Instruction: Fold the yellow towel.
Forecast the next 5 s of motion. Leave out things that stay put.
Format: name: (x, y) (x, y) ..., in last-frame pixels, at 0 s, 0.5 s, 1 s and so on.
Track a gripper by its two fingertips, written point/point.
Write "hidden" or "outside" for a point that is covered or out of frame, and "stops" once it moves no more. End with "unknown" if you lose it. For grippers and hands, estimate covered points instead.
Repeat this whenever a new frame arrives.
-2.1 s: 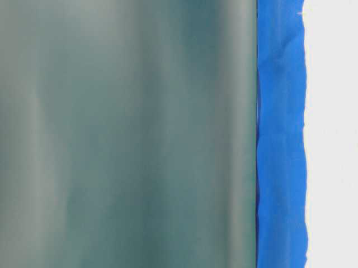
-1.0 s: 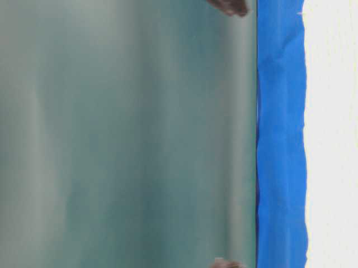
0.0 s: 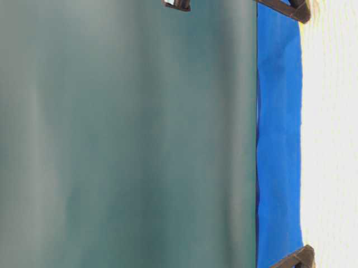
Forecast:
yellow checked towel: (331, 134) (323, 134) (317, 134) (330, 131) (346, 130) (354, 133) (355, 134) (355, 134) (355, 134) (355, 134) (335, 134)
left gripper: (311, 248)/(309, 247) (296, 252)/(294, 250) (289, 260)/(285, 258) outside outside outside outside outside outside outside outside
right gripper: (308, 20)/(305, 22) (290, 20)/(287, 22) (281, 15)/(278, 17) outside outside outside outside outside outside outside outside

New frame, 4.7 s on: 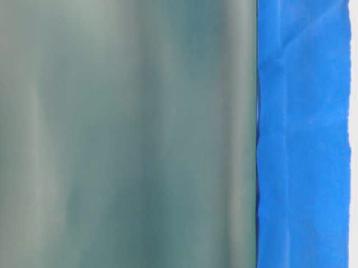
yellow checked towel: (354, 134) (321, 134) (294, 134) (290, 135) (282, 162) (301, 121) (300, 76) (297, 38) (302, 55) (310, 85) (317, 115)
left gripper: outside outside outside outside outside (278, 103)/(270, 98) (274, 51)/(265, 45) (272, 8)/(263, 6) (294, 38)/(287, 38) (323, 87)/(317, 85) (352, 135)/(347, 133)
right gripper: outside outside outside (230, 2)/(227, 3) (225, 60)/(221, 64) (215, 87)/(210, 90) (213, 97)/(209, 100) (221, 59)/(216, 62) (231, 76)/(226, 79) (241, 109)/(236, 112) (251, 143)/(246, 146)

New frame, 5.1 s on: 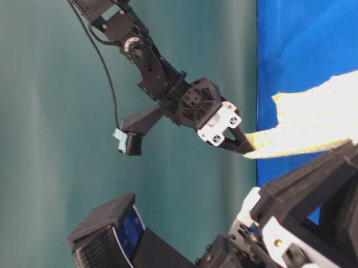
yellow checked towel: (319, 122) (321, 138) (321, 142) (321, 142) (321, 142) (321, 142) (321, 142) (320, 142) (317, 143) (308, 142) (304, 140)
left gripper: (357, 145)/(353, 143) outside outside outside outside (259, 174)/(255, 172) (284, 172)/(280, 170) (289, 169)/(285, 167) (284, 169)/(280, 167) (271, 174)/(267, 172) (264, 174)/(261, 172)
right gripper: (253, 150)/(248, 152) (253, 141)/(248, 144) (246, 97)/(236, 100) (242, 59)/(227, 62) (252, 78)/(241, 82) (261, 98)/(256, 101) (287, 110)/(283, 114) (292, 113)/(288, 117) (285, 113)/(281, 117) (267, 110)/(263, 114) (263, 104)/(259, 108)

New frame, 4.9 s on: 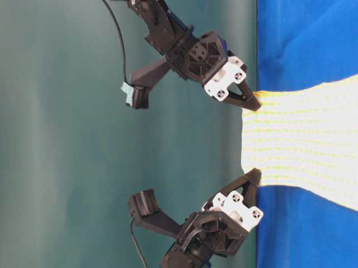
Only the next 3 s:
yellow checked towel: (304, 140) (308, 139) (324, 137) (336, 140) (343, 142) stops
left gripper: (260, 172)/(256, 170) (287, 185)/(282, 181) (340, 207)/(333, 201) (351, 219)/(349, 212) (357, 226)/(357, 219) outside outside
right gripper: (260, 107)/(256, 110) (278, 93)/(274, 97) (314, 78)/(308, 84) (342, 69)/(340, 78) (344, 54)/(340, 66) (311, 28)/(298, 47) (284, 8)/(265, 32)

